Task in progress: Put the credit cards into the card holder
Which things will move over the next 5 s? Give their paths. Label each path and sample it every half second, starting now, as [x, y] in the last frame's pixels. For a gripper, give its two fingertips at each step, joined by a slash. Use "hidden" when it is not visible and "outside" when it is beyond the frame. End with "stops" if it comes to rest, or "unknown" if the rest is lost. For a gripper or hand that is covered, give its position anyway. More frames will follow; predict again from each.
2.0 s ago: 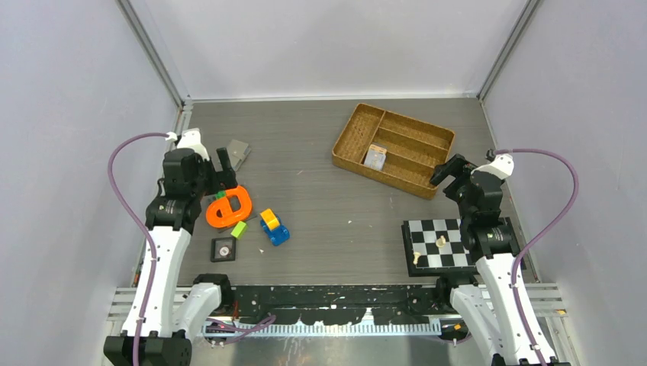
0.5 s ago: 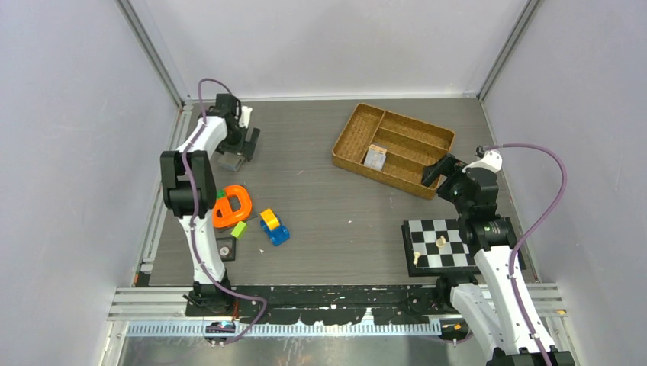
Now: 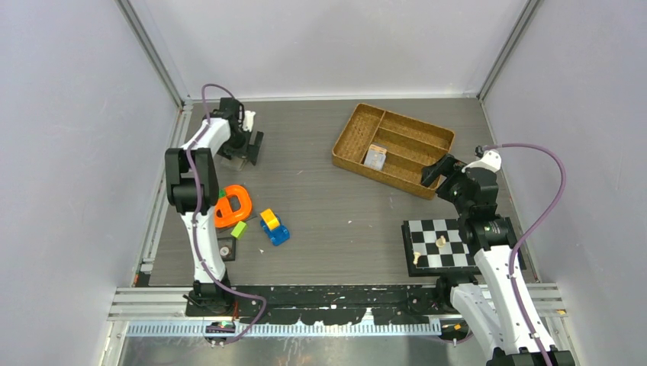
grey card holder with blue sleeves: [237, 159] [253, 157] [252, 156] [254, 157] [267, 164] [289, 175] [316, 194] [333, 210] [336, 207] [340, 208] [341, 212]
robot's left gripper: [233, 159]/[257, 163] [245, 156]/[270, 160] [241, 156]/[266, 159] [241, 159]/[266, 162] [245, 159]/[265, 161] [284, 171]/[301, 179] [305, 210]/[316, 222] [313, 211]/[321, 222] [314, 207]/[323, 221] [315, 199]/[329, 221] [331, 212]/[333, 225]
robot's right gripper: [425, 169]/[450, 181] [423, 170]/[448, 182] [420, 172]/[445, 183] [420, 172]/[445, 183] [418, 172]/[443, 183] [399, 174]/[418, 181] [368, 186]/[381, 194] [337, 191]/[345, 200] [336, 194]/[338, 197] [345, 194]/[346, 193] [348, 204]/[348, 203]

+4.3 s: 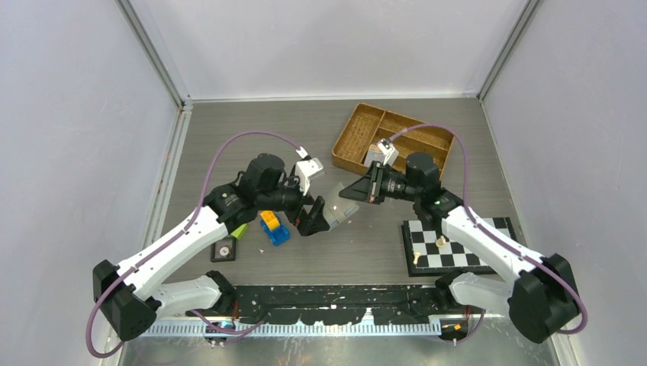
grey card holder with blue sleeves: [340, 207] [341, 211] [342, 215] [341, 217] [339, 218] [336, 219] [333, 219] [330, 215] [330, 210] [333, 223] [334, 227]
robot's left gripper: [315, 203]/[330, 226] [328, 208]/[331, 224] [337, 220]/[337, 226] [333, 218]/[333, 218] [332, 222]/[332, 222] [334, 224]/[334, 224] [331, 228]/[331, 228] [329, 217]/[330, 217] [322, 220]/[323, 220] [329, 234]/[330, 234] [331, 233]/[332, 233]
robot's right gripper: [341, 194]/[342, 194] [348, 202]/[348, 202] [347, 203]/[347, 202] [354, 198]/[362, 190] [346, 213]/[350, 209] [340, 220]/[344, 216] [337, 226]/[339, 223] [330, 241]/[331, 239] [338, 213]/[351, 207] [341, 226]/[357, 227] [344, 228]/[349, 228]

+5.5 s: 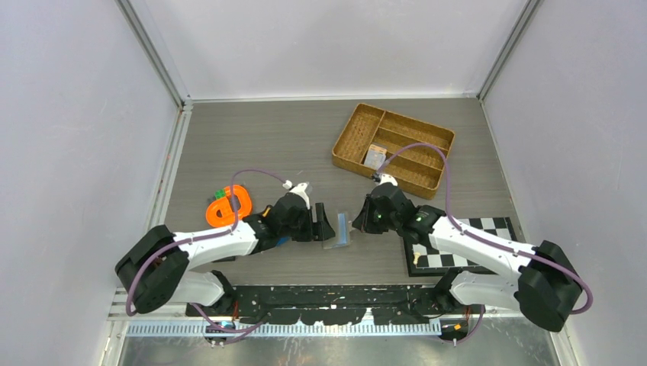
robot's left gripper: [316, 233]/[334, 233] [317, 226]/[339, 227] [321, 226]/[343, 229] [325, 226]/[347, 228] [326, 226]/[348, 228] [318, 227]/[340, 230] [307, 222]/[330, 226] [295, 209]/[321, 214] [292, 199]/[317, 205] [317, 208]/[338, 217] [328, 211]/[351, 222]

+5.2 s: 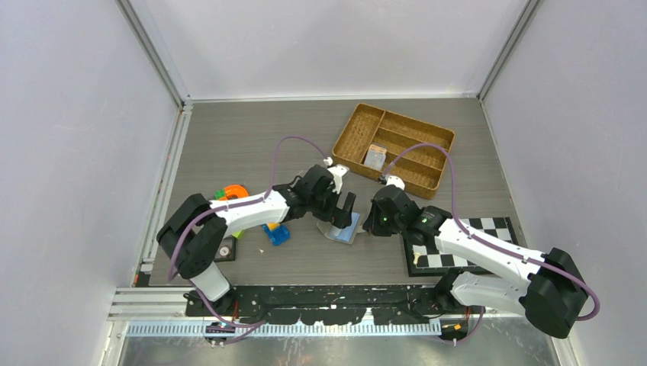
grey card holder with blue sleeves: [340, 225] [340, 225] [342, 225] [342, 222] [345, 221] [346, 221] [348, 223] [351, 226] stops
robot's left gripper: [328, 211]/[351, 222] [332, 214]/[354, 226] [326, 214]/[349, 227] [315, 207]/[340, 219] [322, 210]/[333, 215] [327, 218]/[332, 220] [331, 221]/[334, 222] stops
robot's right gripper: [365, 226]/[365, 226] [365, 226]/[365, 226] [368, 226]/[368, 226] [369, 224]/[369, 224] [380, 228]/[383, 229] [371, 212]/[384, 215] [359, 208]/[369, 210] [359, 221]/[368, 222] [363, 227]/[372, 228] [363, 231]/[372, 233] [342, 232]/[351, 235]

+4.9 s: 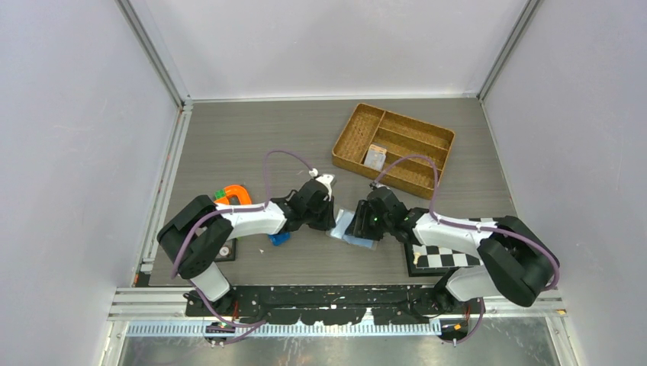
robot's left gripper: [333, 224]/[335, 225] [333, 221]/[335, 222] [331, 222]/[333, 222] [332, 223]/[333, 223] [332, 223]/[333, 223] [332, 223]/[333, 223] [331, 222]/[333, 222] [331, 222]/[333, 222] [321, 220]/[329, 221] [304, 219]/[321, 222] [298, 220]/[323, 224]
robot's right gripper: [346, 232]/[356, 234] [328, 223]/[337, 225] [331, 214]/[341, 216] [362, 218]/[370, 219] [365, 227]/[372, 228] [363, 226]/[372, 228] [347, 222]/[354, 225] [337, 221]/[344, 223] [335, 218]/[342, 220] [331, 215]/[341, 218] [327, 209]/[340, 211]

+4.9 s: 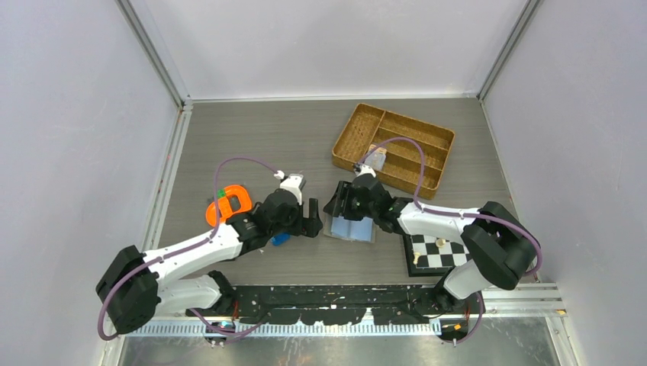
grey card holder with blue sleeves: [350, 225] [350, 226] [351, 226] [353, 225] [356, 223] [355, 223] [354, 223] [354, 223] [354, 223] [347, 216] [332, 204]
robot's left gripper: [298, 220]/[321, 224] [308, 223]/[332, 228] [319, 227]/[335, 229] [326, 230]/[330, 230] [328, 229]/[330, 229] [328, 229]/[330, 229] [324, 221]/[333, 221] [325, 225]/[336, 225] [334, 225]/[340, 224] [331, 222]/[332, 222] [314, 203]/[315, 203]
robot's right gripper: [325, 209]/[338, 211] [328, 210]/[341, 212] [329, 212]/[342, 214] [329, 211]/[342, 213] [340, 196]/[359, 198] [348, 208]/[358, 209] [345, 214]/[354, 216] [345, 214]/[353, 216] [345, 214]/[352, 215] [345, 200]/[363, 203] [377, 155]/[396, 159]

